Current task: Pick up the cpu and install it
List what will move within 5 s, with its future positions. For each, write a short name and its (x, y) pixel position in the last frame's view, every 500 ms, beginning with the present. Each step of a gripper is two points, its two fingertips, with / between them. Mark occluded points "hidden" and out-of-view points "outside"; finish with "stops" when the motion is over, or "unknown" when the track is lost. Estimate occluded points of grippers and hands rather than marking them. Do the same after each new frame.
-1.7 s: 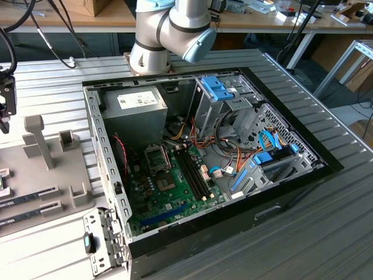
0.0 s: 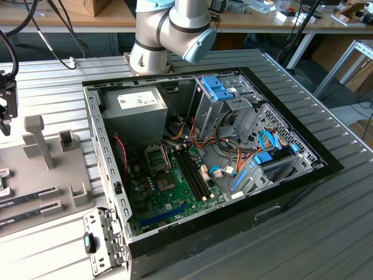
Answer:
gripper: (7, 132)/outside (7, 132)/outside (8, 133)/outside (8, 133)/outside (8, 134)/outside (9, 135)/outside (9, 135)/outside (10, 137)/outside (11, 139)/outside stops

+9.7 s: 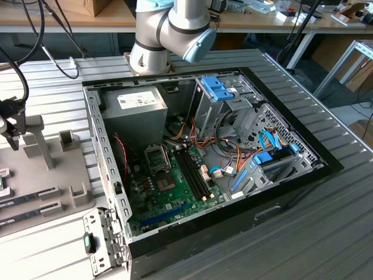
gripper: (15, 146)/outside (16, 147)/outside (16, 147)/outside (16, 148)/outside (16, 148)/outside (16, 148)/outside (12, 149)/outside (10, 150)/outside (10, 151)/outside stops

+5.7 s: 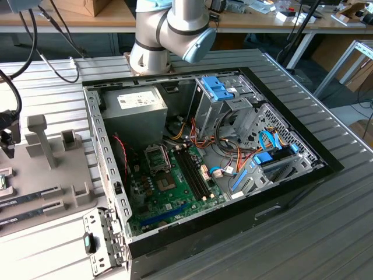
gripper: (10, 155)/outside (10, 155)/outside (11, 156)/outside (11, 157)/outside (11, 158)/outside (12, 159)/outside (12, 160)/outside stops

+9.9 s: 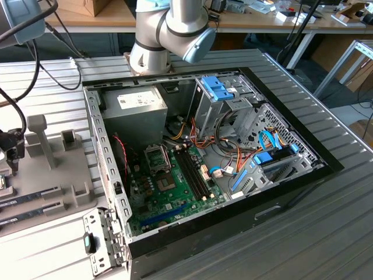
gripper: (14, 168)/outside (12, 170)/outside (11, 173)/outside (10, 175)/outside (8, 176)/outside (3, 179)/outside (3, 181)/outside (8, 181)/outside stops

